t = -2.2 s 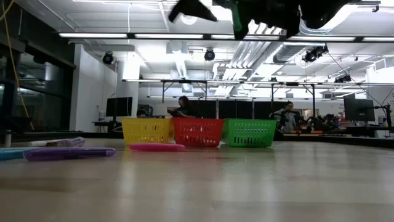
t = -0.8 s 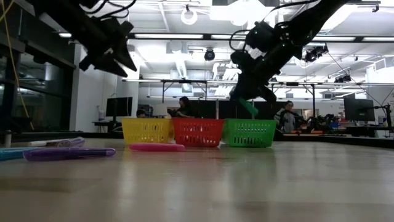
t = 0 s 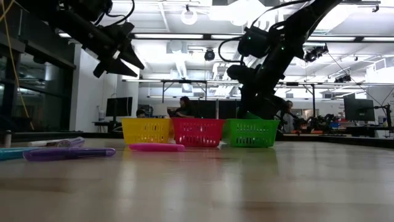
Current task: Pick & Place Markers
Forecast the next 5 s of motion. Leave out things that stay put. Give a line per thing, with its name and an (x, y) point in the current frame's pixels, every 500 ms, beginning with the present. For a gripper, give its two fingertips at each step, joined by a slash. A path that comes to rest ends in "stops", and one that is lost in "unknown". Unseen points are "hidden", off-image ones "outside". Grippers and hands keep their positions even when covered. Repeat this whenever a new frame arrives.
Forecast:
robot's left gripper: (139, 75)/(145, 68) (139, 75)/(145, 67) (139, 75)/(145, 67) (135, 81)/(142, 71) (124, 88)/(134, 77) (104, 93)/(115, 85) (76, 95)/(90, 93) (62, 123)/(96, 123) (49, 134)/(90, 139) (42, 153)/(86, 156) (59, 155)/(84, 156)
robot's right gripper: (238, 118)/(241, 120) (236, 117)/(243, 121) (235, 98)/(241, 103) (246, 55)/(250, 60) (258, 30)/(261, 36) (260, 22)/(260, 30) (262, 18)/(262, 26) (264, 15)/(263, 24) (266, 12)/(264, 22) (267, 13)/(265, 23) (267, 15)/(265, 25)

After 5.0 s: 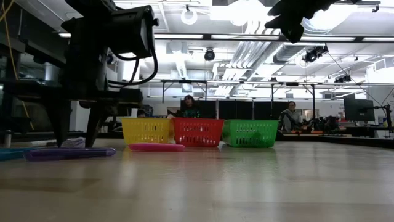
light purple marker: (73, 144) (78, 144) (79, 144) (79, 134) (131, 78) (209, 24) (237, 5) (240, 2) stops
robot's left gripper: (60, 155)/(83, 156) (64, 155)/(73, 155) (61, 154)/(68, 154) (68, 137)/(74, 137) (133, 72)/(138, 69) (213, 31)/(217, 27) (240, 4)/outside (241, 4)/outside (241, 4)/outside (243, 0)/outside (243, 0)/outside
robot's right gripper: (267, 15)/(265, 25) (268, 15)/(266, 24) (269, 14)/(267, 24) (269, 15)/(268, 25) (280, 27)/(278, 36) (273, 10)/(269, 19) outside outside outside outside outside

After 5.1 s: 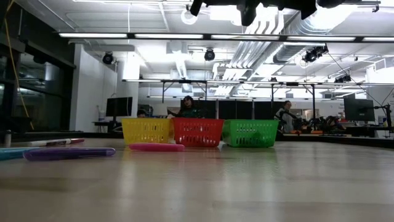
light purple marker: (241, 1) (243, 7) (244, 23) (238, 51) (235, 74) (243, 92) (250, 107) (253, 111) hidden hidden hidden
robot's left gripper: (241, 2)/outside (226, 17)/(237, 5) (180, 24)/(191, 21) (158, 33)/(168, 32) (173, 54)/(181, 51) (184, 50)/(189, 44) (182, 51)/(186, 47) (181, 51)/(186, 47) (181, 52)/(186, 48) (180, 52)/(185, 49) (178, 56)/(183, 52)
robot's right gripper: outside outside (230, 18)/(229, 21) (225, 45)/(226, 47) (219, 75)/(220, 78) (236, 92)/(238, 93) (237, 116)/(239, 117) (241, 120)/(244, 121) (240, 119)/(245, 121) (239, 116)/(244, 119) (240, 84)/(245, 87)

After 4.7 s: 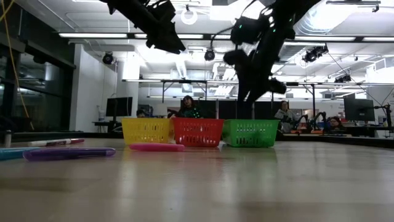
robot's left gripper: (180, 53)/(185, 49) (177, 58)/(182, 53) (177, 57)/(181, 51) (169, 61)/(172, 50) (166, 89)/(169, 81) (155, 118)/(155, 117) (154, 140)/(153, 141) (154, 158)/(151, 161) (149, 165)/(147, 168) (149, 166)/(149, 167) (150, 157)/(150, 157)
robot's right gripper: (239, 104)/(244, 107) (243, 75)/(246, 78) (250, 56)/(252, 59) (267, 46)/(268, 50) (274, 35)/(275, 40) (275, 33)/(275, 38) (275, 33)/(275, 37) (275, 34)/(275, 38) (275, 34)/(275, 38) (275, 34)/(275, 38) (286, 41)/(286, 45)

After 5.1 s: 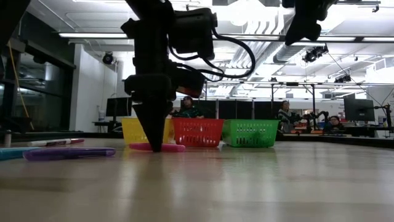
pink marker: (157, 147) (165, 127) (181, 100) (226, 65) (244, 54) (252, 37) (228, 58) (178, 79) (152, 93) (147, 102) (147, 113)
robot's left gripper: (154, 152)/(154, 153) (163, 137)/(162, 137) (183, 97)/(183, 96) (227, 65)/(229, 63) (246, 54)/(248, 52) (253, 37)/(254, 35) (230, 61)/(231, 59) (174, 76)/(175, 75) (148, 99)/(150, 98) (144, 105)/(146, 104) (151, 116)/(154, 116)
robot's right gripper: (286, 40)/(286, 44) (293, 27)/(292, 32) (294, 25)/(293, 30) (294, 25)/(293, 30) (294, 25)/(293, 30) (295, 32)/(295, 35) (294, 34)/(295, 37) stops

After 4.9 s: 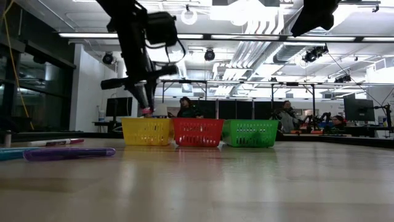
pink marker: (147, 111) (147, 121) (147, 125) hidden hidden hidden hidden hidden hidden hidden hidden
robot's left gripper: (150, 112)/(152, 111) (149, 128)/(152, 128) (149, 128)/(152, 128) (148, 128)/(154, 128) (147, 128)/(156, 127) (130, 112)/(138, 111) (95, 107)/(105, 109) (66, 127)/(91, 132) (54, 133)/(80, 138) (36, 152)/(64, 154) (40, 153)/(56, 154)

